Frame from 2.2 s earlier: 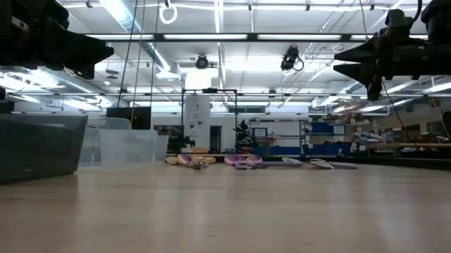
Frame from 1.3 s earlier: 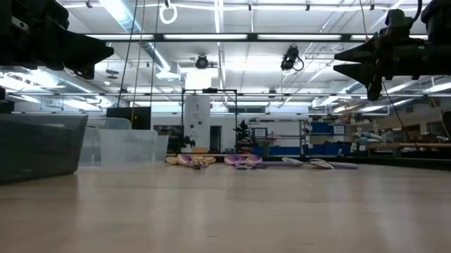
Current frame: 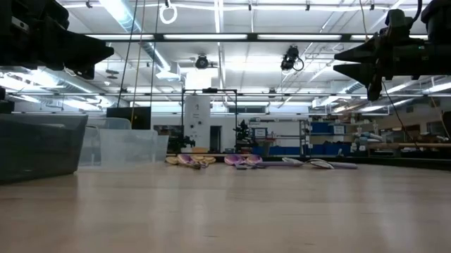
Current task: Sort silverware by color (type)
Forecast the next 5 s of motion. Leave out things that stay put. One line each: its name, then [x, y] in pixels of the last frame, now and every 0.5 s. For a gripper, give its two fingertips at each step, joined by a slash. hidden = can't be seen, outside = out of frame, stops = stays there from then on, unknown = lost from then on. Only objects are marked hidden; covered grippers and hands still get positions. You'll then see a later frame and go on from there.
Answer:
metal spoon with gray handle: [295, 164] [295, 164] [295, 164] [295, 164] [295, 164] [295, 164] [295, 164] [295, 164] [299, 160] [287, 142] [245, 108]
robot's left gripper: [113, 51]/[105, 45] [113, 34]/[105, 26] [111, 18]/[103, 9] [124, 44]/[120, 35] [132, 60]/[129, 53] [127, 68]/[124, 63] [128, 58]/[125, 52] [127, 59]/[124, 52] [124, 56]/[120, 49] [115, 50]/[109, 39] [121, 52]/[118, 43]
robot's right gripper: [334, 58]/[332, 69] [333, 56]/[332, 66] [339, 49]/[340, 59] [321, 50]/[323, 59] [293, 98]/[298, 100] [270, 123]/[275, 124] [277, 155]/[281, 154] [277, 169]/[279, 166] [284, 165]/[285, 165] [275, 142]/[276, 143] [218, 91]/[219, 93]

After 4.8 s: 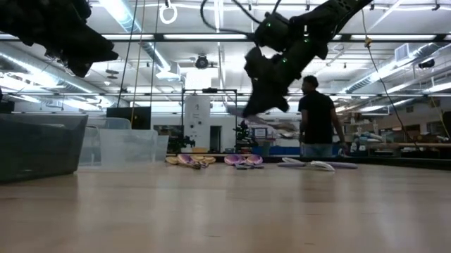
metal spoon with gray handle: [264, 122] [217, 86] [200, 56] [198, 45] [195, 34] [194, 34] [183, 37] [152, 63] [122, 109] [112, 128] [101, 147]
robot's left gripper: [117, 57]/[114, 48] [123, 46]/[120, 37] [131, 41]/[129, 31] [164, 45]/[165, 31] [192, 41]/[193, 27] [206, 35]/[207, 27] [194, 38]/[194, 35] [163, 72]/[163, 70] [126, 118]/[128, 117] [114, 126]/[118, 125] [131, 107]/[136, 103]
robot's right gripper: [243, 114]/[244, 116] [204, 71]/[205, 73] [191, 37]/[191, 40] [189, 13]/[189, 16] [188, 6]/[188, 9] [188, 9]/[188, 12] [188, 15]/[188, 19] [192, 45]/[193, 58] [195, 59]/[197, 70] [202, 75]/[204, 84] [242, 127]/[250, 128]

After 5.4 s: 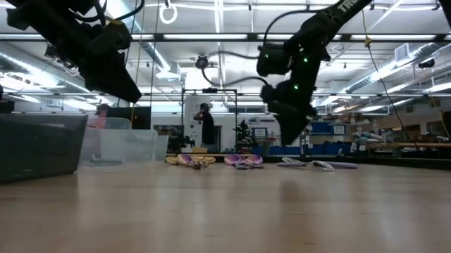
metal spoon with gray handle: [306, 165] [309, 165] [309, 165] [307, 164] [257, 122] [228, 58] [226, 52] [224, 46] [223, 52] [203, 89] [175, 82]
robot's left gripper: [136, 100]/[140, 96] [137, 99]/[140, 95] [140, 97]/[143, 92] [140, 97]/[142, 92] [159, 84]/[162, 78] [185, 40]/[184, 30] [201, 20]/[200, 8] [207, 19]/[207, 6] [208, 17]/[207, 13] [196, 49]/[196, 46] [170, 45]/[171, 42]
robot's right gripper: [284, 147]/[290, 145] [294, 156]/[301, 154] [297, 169]/[302, 167] [295, 165]/[297, 165] [244, 117]/[246, 120] [223, 49]/[221, 54] [222, 32]/[219, 37] [220, 34]/[218, 39] [217, 38]/[215, 43] [228, 48]/[226, 60] [234, 72]/[236, 80]

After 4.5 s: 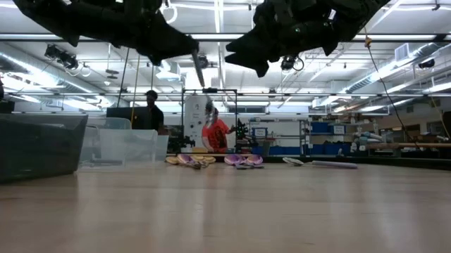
metal spoon with gray handle: [203, 89] [175, 82] [139, 91] [95, 115] [78, 149] [76, 158] stops
metal spoon with gray handle: [320, 164] [320, 164] [320, 164] [320, 164] [320, 164] [320, 164] [320, 164] [320, 164] [320, 164] [315, 164] [259, 124]
robot's left gripper: [196, 49]/[196, 46] [170, 45]/[171, 42] [144, 56]/[145, 53] [115, 88]/[117, 86] [105, 101]/[108, 99] [108, 100]/[113, 96] [146, 77]/[150, 72] [148, 76]/[152, 72] [148, 76]/[151, 72] [148, 76]/[150, 72] [153, 76]/[149, 72]
robot's right gripper: [228, 48]/[226, 60] [234, 72]/[236, 80] [234, 72]/[236, 80] [233, 69]/[235, 77] [232, 69]/[234, 77] [233, 71]/[235, 79] [252, 108]/[259, 110] [304, 143]/[310, 141] [327, 167]/[333, 165] [323, 168]/[325, 168] [267, 127]/[269, 130]

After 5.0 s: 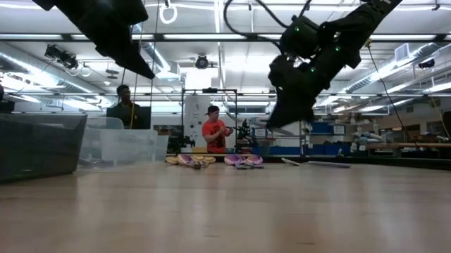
metal spoon with gray handle: [259, 124] [243, 101] [233, 81] [228, 70] [215, 66] [178, 80] [148, 88] [146, 77] [145, 73] [138, 73] [123, 79]
robot's left gripper: [153, 76]/[149, 72] [158, 66]/[154, 65] outside [157, 25]/[155, 20] [160, 40]/[157, 39] [138, 31]/[135, 25] [133, 35]/[128, 31] [146, 66]/[138, 75] [149, 71]/[142, 80] [144, 78]/[142, 79] [131, 82]/[130, 84]
robot's right gripper: [267, 127]/[269, 130] [252, 108]/[253, 112] [242, 95]/[244, 97] [235, 78]/[236, 81] [220, 69]/[221, 74] [174, 76]/[175, 78] [156, 97]/[159, 100] [156, 79]/[158, 85] [154, 73]/[156, 79] [154, 72]/[155, 79] [175, 65]/[176, 81]

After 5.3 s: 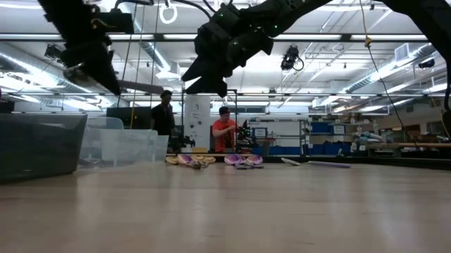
metal spoon with gray handle: [113, 83] [105, 97] [92, 119] [83, 154] [80, 159] stops
purple spoon: [254, 162] [254, 162] [254, 162] [254, 162] [254, 162] [254, 162] [256, 162] [258, 162] [260, 162] [266, 163] [273, 163]
robot's left gripper: [119, 92]/[119, 93] [115, 106]/[117, 106] [102, 127]/[104, 127] [101, 124]/[108, 125] [118, 104]/[122, 106] stops
robot's right gripper: [184, 77]/[187, 90] [187, 92]/[190, 102] [185, 94]/[189, 101] [204, 111]/[207, 116] [200, 133]/[207, 132] [238, 157]/[246, 154] [248, 159]/[257, 156] [250, 163]/[259, 161] [254, 170]/[263, 168] [262, 166]/[263, 165] [261, 156]/[261, 156]

